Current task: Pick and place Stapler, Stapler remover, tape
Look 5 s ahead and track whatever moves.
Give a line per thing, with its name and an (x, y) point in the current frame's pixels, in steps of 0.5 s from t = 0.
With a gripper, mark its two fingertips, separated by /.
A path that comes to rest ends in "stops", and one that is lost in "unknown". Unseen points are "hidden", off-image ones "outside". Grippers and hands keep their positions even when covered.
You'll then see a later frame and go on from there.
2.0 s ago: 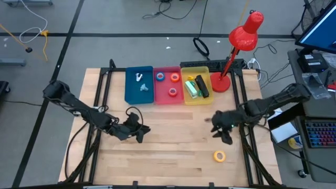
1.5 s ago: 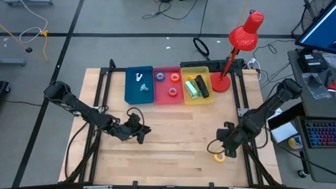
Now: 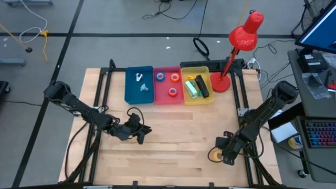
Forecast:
yellow tape roll: (219, 155) (218, 157) (217, 158) (216, 156) (199, 139) (185, 112) (172, 95) (163, 88) (161, 87) (162, 88) (164, 89)
robot's left gripper: (151, 128)/(152, 131) (151, 128)/(152, 131) (151, 128)/(152, 131) (151, 128)/(152, 131) (150, 128)/(151, 130) (150, 120)/(152, 122) (143, 109)/(144, 112) (138, 109)/(138, 112) stops
robot's right gripper: (222, 155)/(222, 150) (221, 156)/(222, 152) (218, 154)/(218, 150) (218, 148)/(219, 147) (201, 138)/(201, 137) (185, 105)/(185, 104) (175, 92)/(176, 91) (165, 86)/(166, 85) (163, 87)/(163, 86) (162, 89)/(164, 87) (159, 87)/(160, 83)

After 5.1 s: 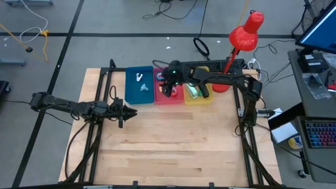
robot's left gripper: (137, 112)/(138, 114) (137, 114)/(137, 117) (134, 115)/(133, 118) (130, 114)/(129, 117) stops
robot's right gripper: (159, 86)/(161, 82) (174, 86)/(176, 82) (197, 91)/(199, 87) (209, 94)/(210, 91) (210, 97)/(211, 94) (209, 102)/(210, 99) stops

